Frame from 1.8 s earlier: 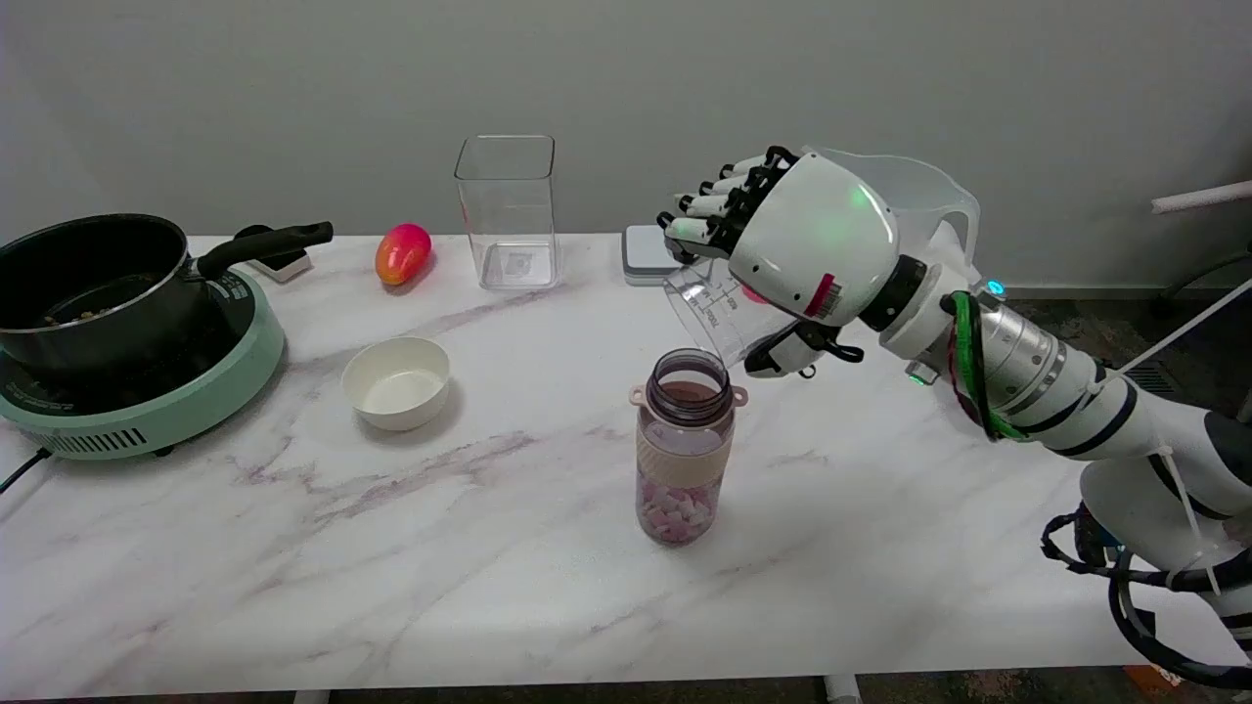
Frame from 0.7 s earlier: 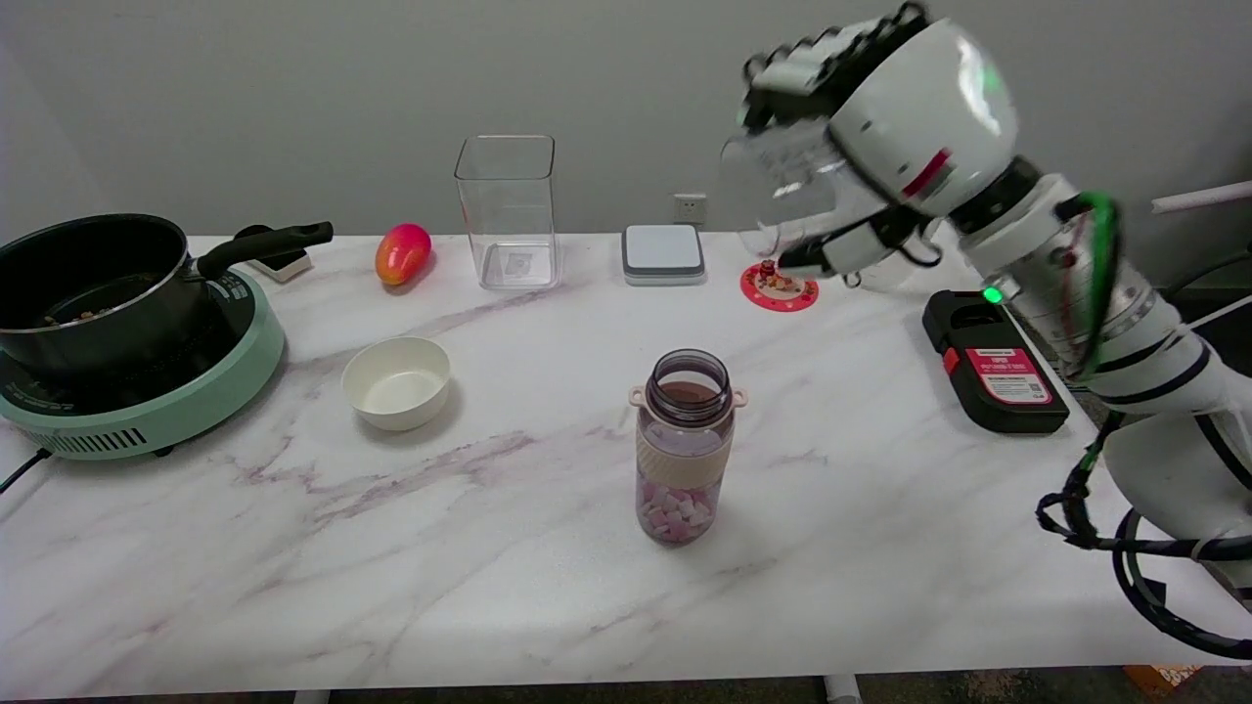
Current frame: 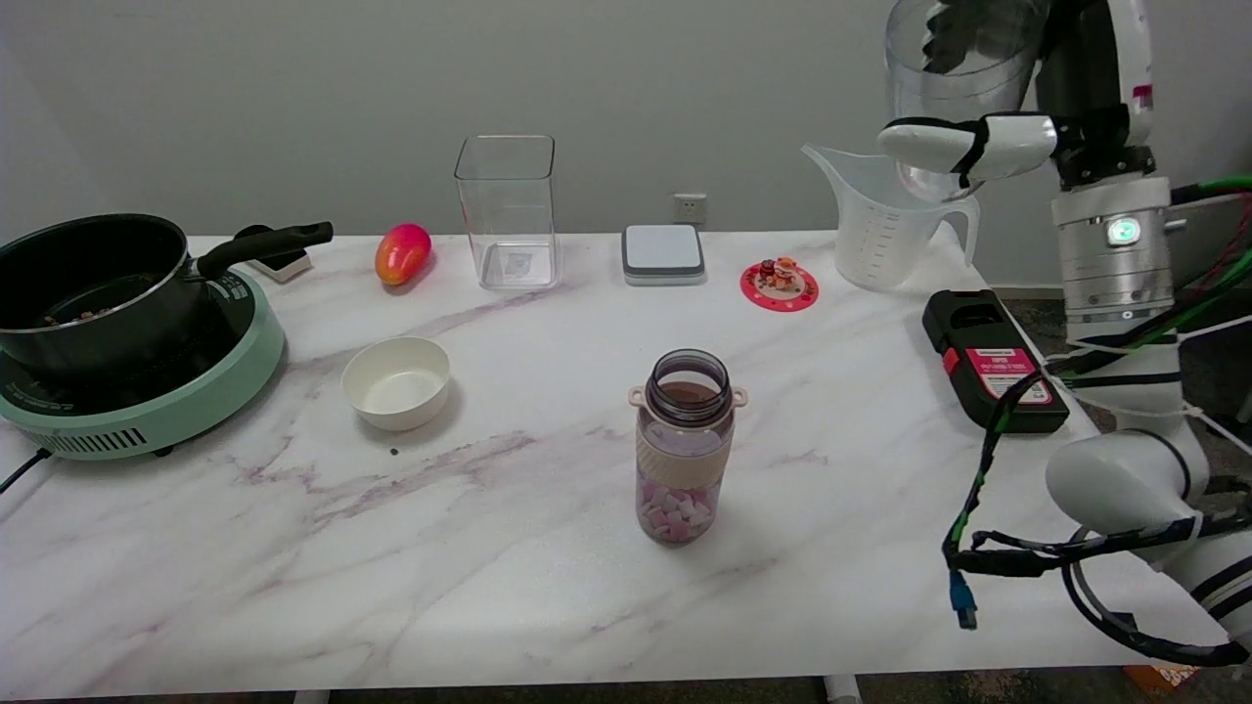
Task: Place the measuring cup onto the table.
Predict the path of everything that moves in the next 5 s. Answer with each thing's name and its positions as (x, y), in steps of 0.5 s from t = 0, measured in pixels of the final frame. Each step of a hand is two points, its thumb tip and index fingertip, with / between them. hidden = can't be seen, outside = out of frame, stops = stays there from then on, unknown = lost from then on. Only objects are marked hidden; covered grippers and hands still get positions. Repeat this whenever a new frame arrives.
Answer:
clear measuring cup: (953, 82) (910, 186) (874, 242) (857, 269) (825, 269) (789, 266) (754, 263) (719, 261) (704, 278) (707, 292) (712, 305)
five-fingered robot hand: (882, 137)/(929, 39) (884, 174)/(874, 149) (845, 227)/(855, 182) (827, 253)/(842, 210) (797, 255)/(811, 209) (764, 255)/(772, 205) (730, 255)/(732, 201) (697, 256)/(693, 198) (689, 272)/(677, 217) (685, 289)/(677, 232) (685, 309)/(680, 247)

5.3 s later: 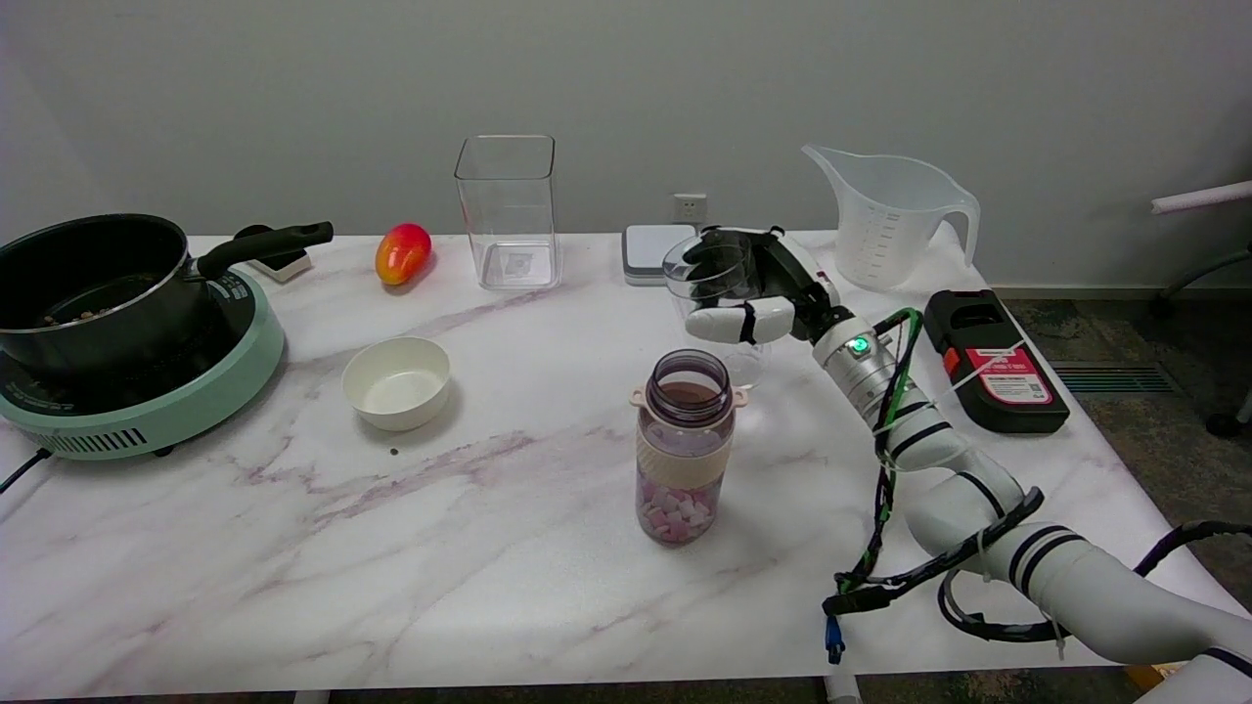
clear measuring cup: (718, 311) (741, 297) (763, 279) (793, 247) (825, 211) (821, 208) (808, 214) (799, 221) (798, 239) (774, 288) (774, 318)
five-fingered robot hand: (689, 323)/(685, 256) (714, 303)/(710, 239) (737, 279)/(736, 221) (778, 235)/(773, 184) (824, 186)/(812, 143) (825, 183)/(806, 140) (814, 191)/(789, 147) (805, 200)/(776, 155) (789, 225)/(773, 174) (743, 291)/(745, 230) (734, 324)/(747, 263)

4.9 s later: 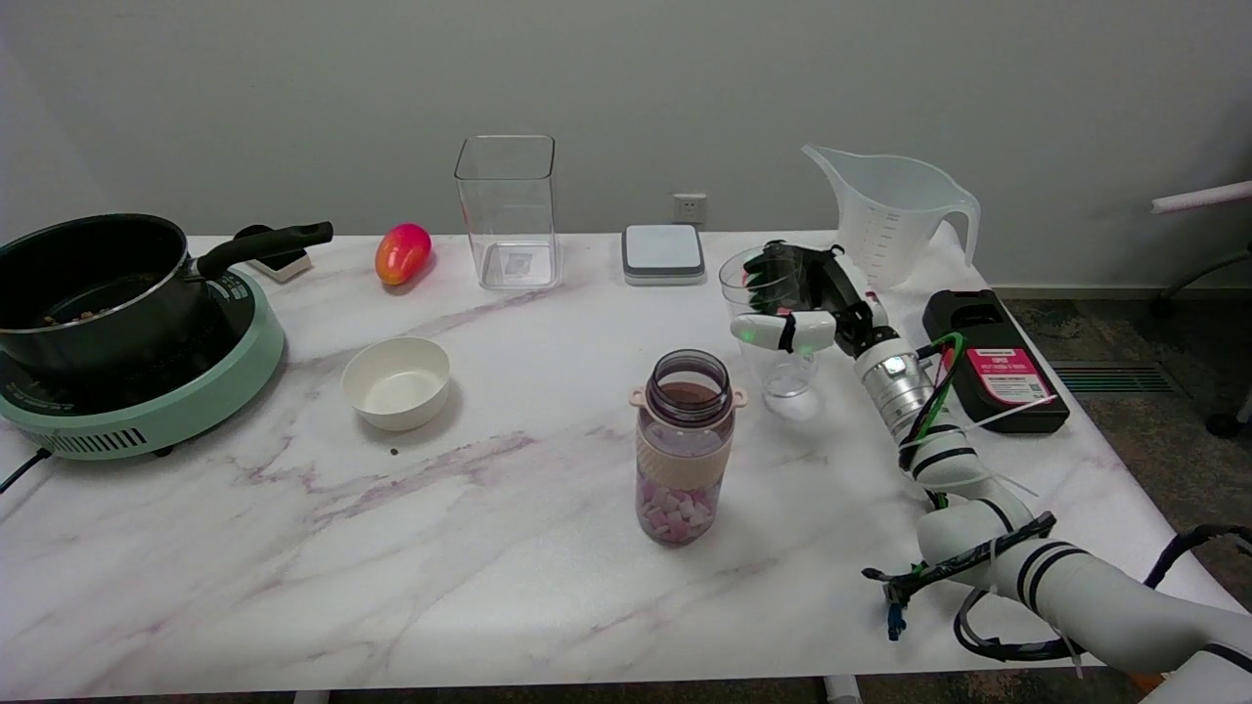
clear measuring cup: (773, 321) (778, 307) (784, 293) (797, 285) (803, 283) (788, 280) (766, 280) (748, 295) (751, 308) stops
five-fingered robot hand: (734, 327)/(745, 266) (737, 315)/(753, 249) (740, 304)/(762, 232) (750, 293)/(780, 221) (760, 284)/(789, 220) (752, 278)/(771, 217) (735, 279)/(744, 219) (715, 301)/(727, 237) (711, 314)/(729, 251) (715, 314)/(725, 256) (721, 307)/(722, 260)

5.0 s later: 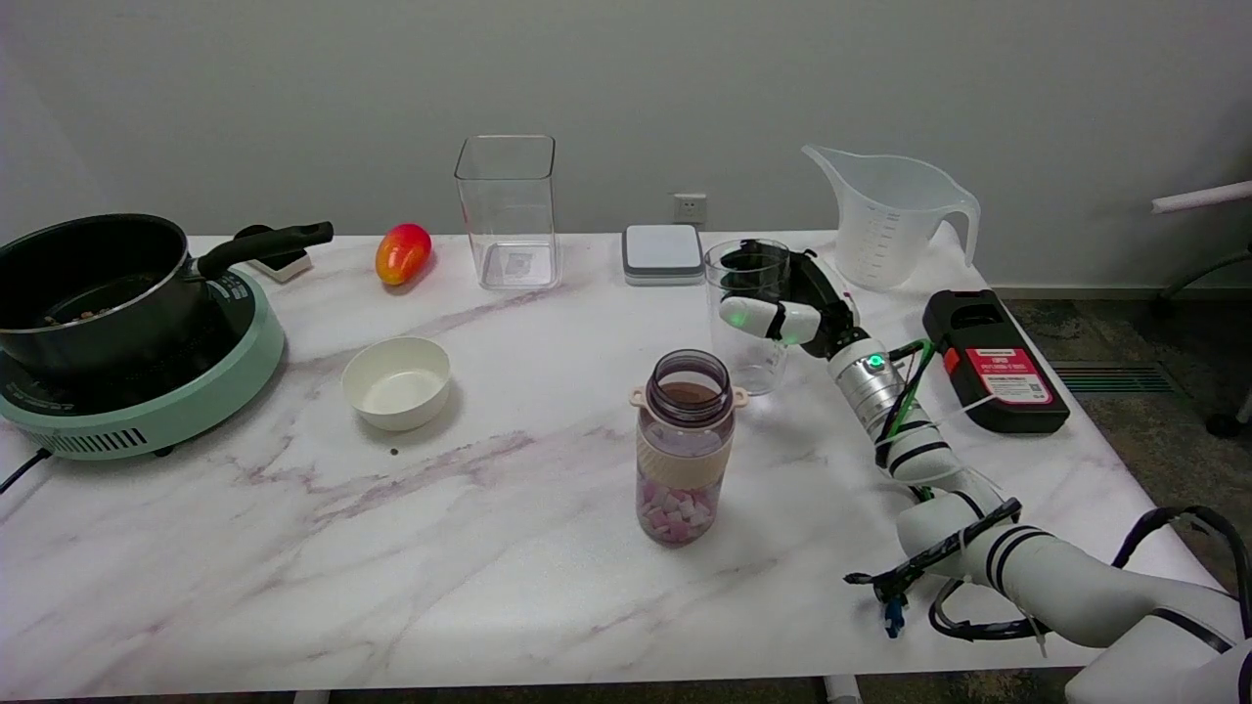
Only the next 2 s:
clear measuring cup: (749, 317) (746, 327) (748, 341) (757, 345) (763, 346)
five-fingered robot hand: (722, 307)/(722, 260) (717, 321)/(718, 272) (719, 346)/(717, 276) (742, 371)/(722, 259) (767, 381)/(732, 256)

